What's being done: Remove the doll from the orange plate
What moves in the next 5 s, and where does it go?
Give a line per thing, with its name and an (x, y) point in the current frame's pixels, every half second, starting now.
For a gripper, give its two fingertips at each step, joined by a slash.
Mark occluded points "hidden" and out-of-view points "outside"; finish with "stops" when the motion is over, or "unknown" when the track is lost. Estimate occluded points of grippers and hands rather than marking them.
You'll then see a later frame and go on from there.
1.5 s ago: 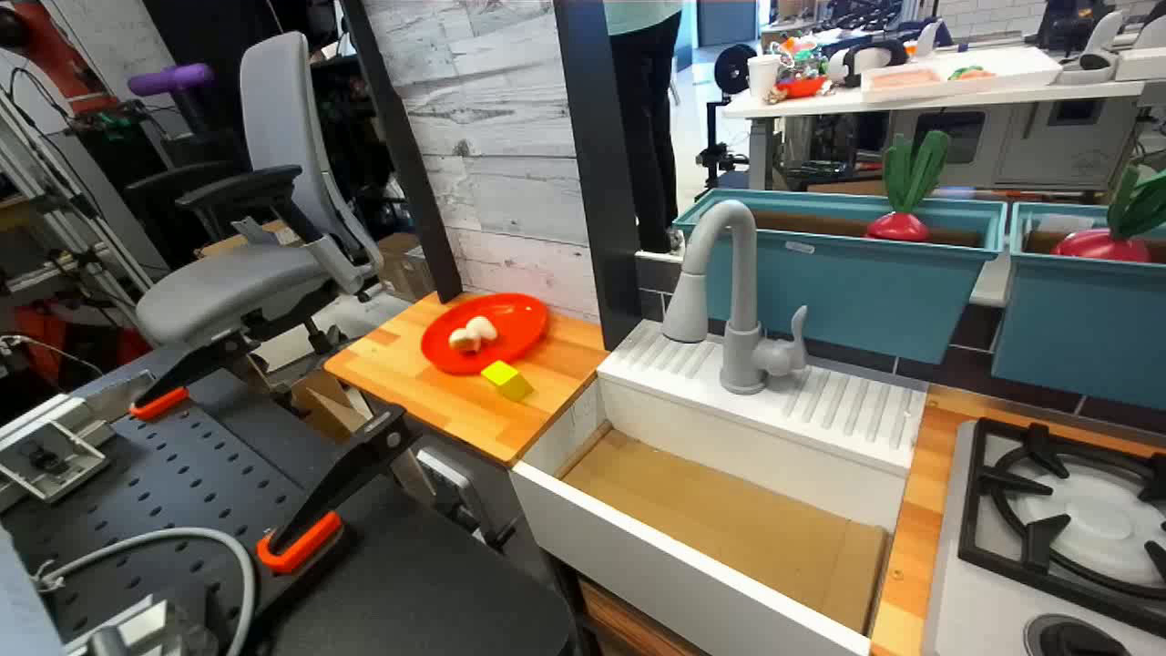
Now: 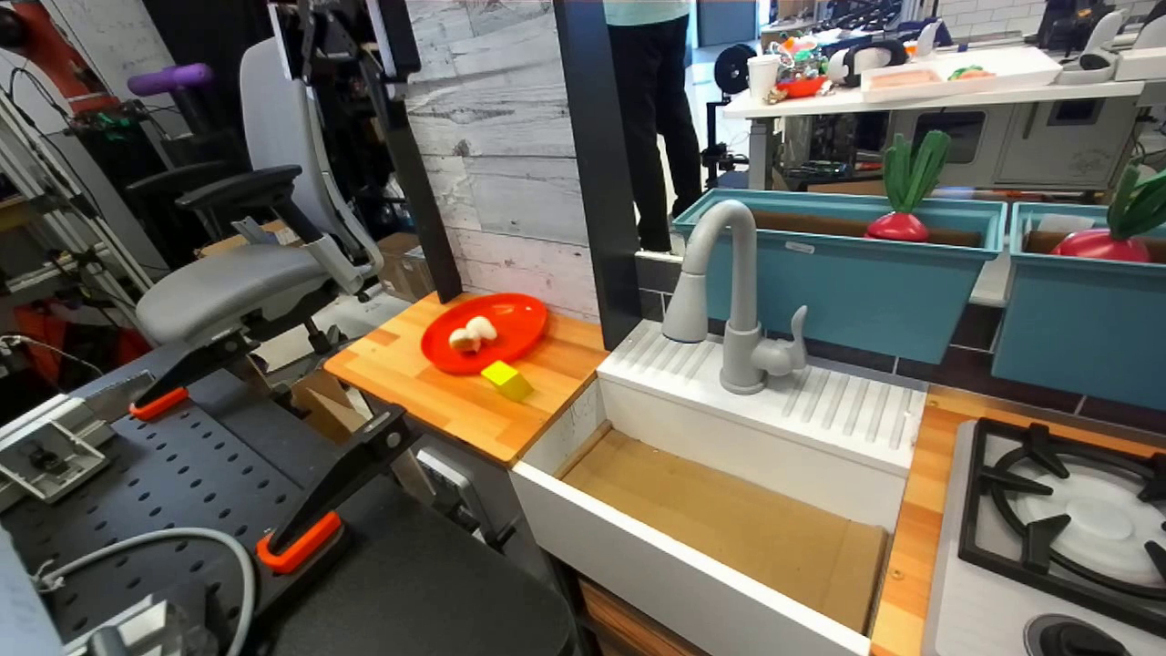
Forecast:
small white and brown plush doll: (472, 333) (472, 333) (472, 333) (473, 334) (483, 335) (471, 312) (429, 275) (400, 310) (400, 327) (405, 338) (408, 344)
black robot gripper: (317, 133)/(392, 126) (361, 198)/(426, 197) (404, 262)/(460, 267) (446, 324)/(492, 334) (472, 339)/(492, 343) (460, 313)/(478, 317) (417, 274)/(435, 276) (391, 305)/(409, 310) (378, 309)/(407, 307) (368, 303)/(410, 293) (363, 299)/(412, 284)

